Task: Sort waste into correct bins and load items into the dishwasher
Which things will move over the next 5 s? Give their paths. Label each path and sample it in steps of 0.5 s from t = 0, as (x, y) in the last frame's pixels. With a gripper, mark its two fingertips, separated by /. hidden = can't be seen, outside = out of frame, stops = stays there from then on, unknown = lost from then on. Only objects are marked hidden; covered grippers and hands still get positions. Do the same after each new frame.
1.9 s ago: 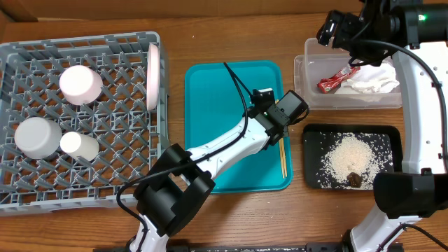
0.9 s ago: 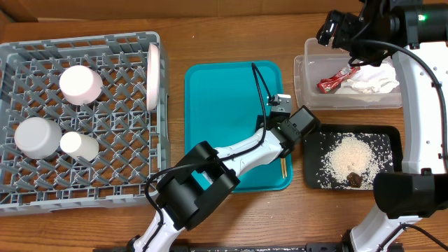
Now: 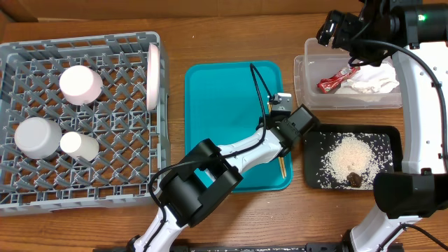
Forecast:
wooden chopstick: (276, 140) (276, 139) (277, 139) (277, 139) (265, 135) (206, 116) (162, 105) (129, 100) (131, 114) stops
robot's left gripper: (268, 120)/(277, 120) (268, 119)/(279, 120) (262, 125)/(273, 125) (266, 126)/(274, 126) (270, 128)/(270, 128) (240, 103)/(240, 103) (130, 91)/(130, 91) (123, 84)/(123, 84) (115, 74)/(142, 68) (237, 90)/(270, 89) (256, 120)/(281, 119)

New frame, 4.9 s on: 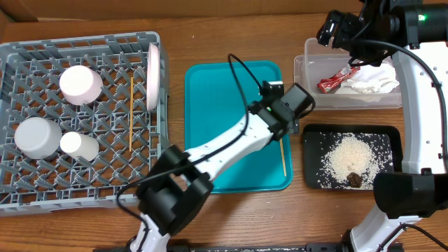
wooden chopstick: (281, 138) (282, 137) (282, 137) (282, 137) (282, 137) (281, 137) (275, 135) (255, 126) (160, 111) (121, 103) (133, 112)
robot's left gripper: (256, 118)/(286, 117) (258, 119)/(277, 118) (258, 122)/(275, 122) (260, 120)/(279, 120) (265, 116)/(285, 116) (263, 121)/(282, 121) (279, 120)/(280, 120) (264, 116)/(264, 116) (159, 76)/(159, 76) (115, 79)/(115, 79) (125, 89)/(132, 88)

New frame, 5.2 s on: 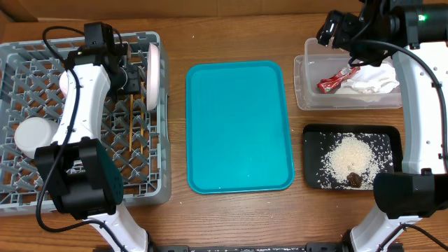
robot's left gripper: (123, 88)/(138, 87) (116, 80)/(144, 73) (101, 104)/(145, 99) (100, 156)/(149, 157) (115, 162)/(157, 160) stops
robot's right gripper: (319, 39)/(354, 52) (319, 39)/(354, 52) (319, 39)/(354, 52) (319, 35)/(354, 49) (318, 38)/(352, 53) (310, 93)/(356, 93) (327, 109)/(377, 103) (352, 131)/(396, 132) (334, 135)/(371, 131) (333, 138)/(371, 137) (330, 141)/(368, 141)

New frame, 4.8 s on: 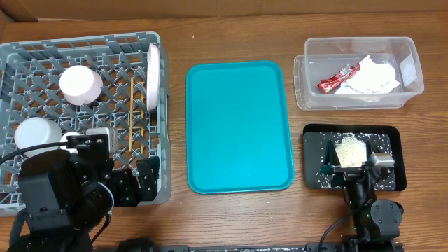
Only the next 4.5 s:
robot's left gripper: (115, 162)/(158, 160) (115, 162)/(158, 160) (110, 159)/(153, 155) (135, 135)/(174, 142) (130, 142)/(169, 146) (129, 147)/(166, 149) stops

